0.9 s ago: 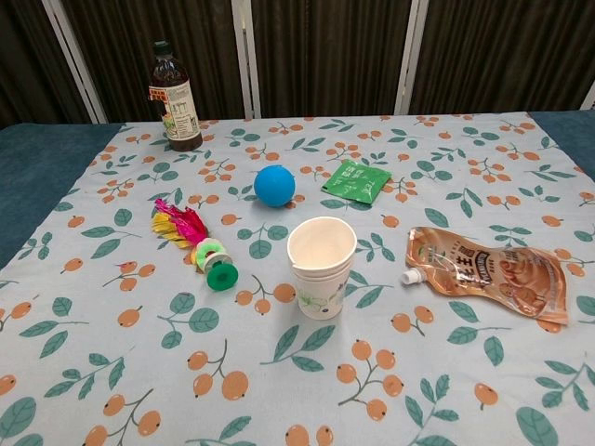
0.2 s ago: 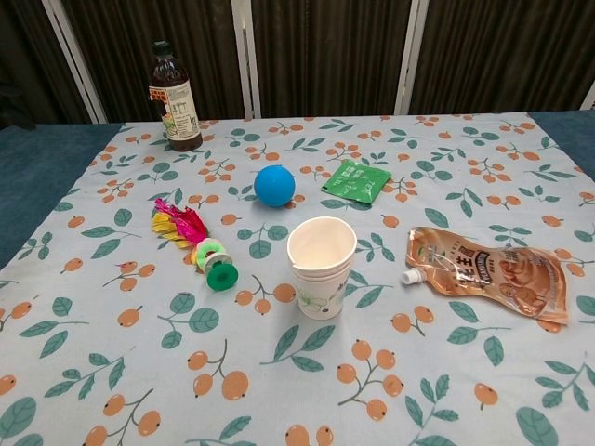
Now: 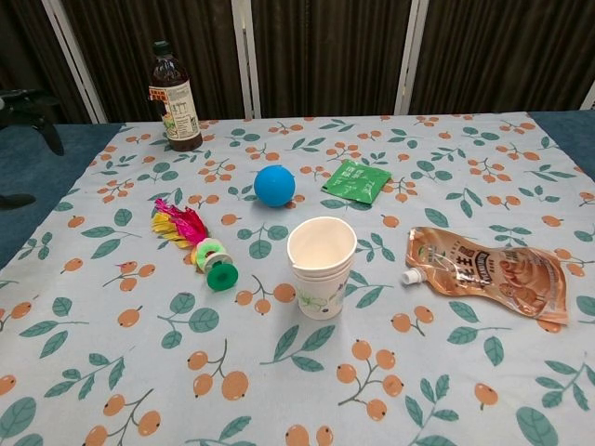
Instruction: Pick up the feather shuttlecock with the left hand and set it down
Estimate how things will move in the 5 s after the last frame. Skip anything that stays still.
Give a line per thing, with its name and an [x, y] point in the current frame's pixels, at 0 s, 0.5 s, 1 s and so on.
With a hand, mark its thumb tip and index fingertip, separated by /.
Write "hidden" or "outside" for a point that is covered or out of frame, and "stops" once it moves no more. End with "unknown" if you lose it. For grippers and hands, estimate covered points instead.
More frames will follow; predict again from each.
colorful feather shuttlecock: [194, 242] [194, 242] [194, 242] [194, 242] [194, 242] [194, 242] [194, 242] [194, 240] [203, 224] [200, 167] [186, 160]
left robot hand: [34, 199]/[61, 153] [125, 203]/[135, 185] [154, 220]/[163, 199] [158, 220]/[166, 201] [161, 219]/[167, 203] [164, 217]/[168, 207] [167, 216]/[169, 211] [167, 213]/[169, 208] [181, 188]/[182, 183] [195, 135]/[197, 130] [178, 121]/[181, 115]

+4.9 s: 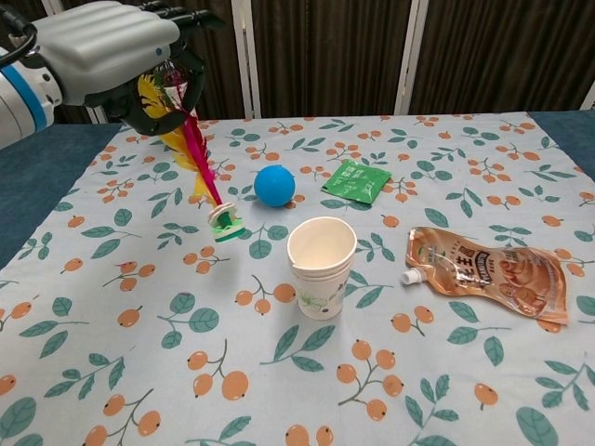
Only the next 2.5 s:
colorful feather shuttlecock: [191, 155] [166, 178] [157, 197] [157, 203] [156, 208] [155, 216]
left robot hand: [183, 115]/[186, 110] [160, 142]/[162, 136] [154, 168]/[157, 162] [152, 168]/[179, 127] outside outside

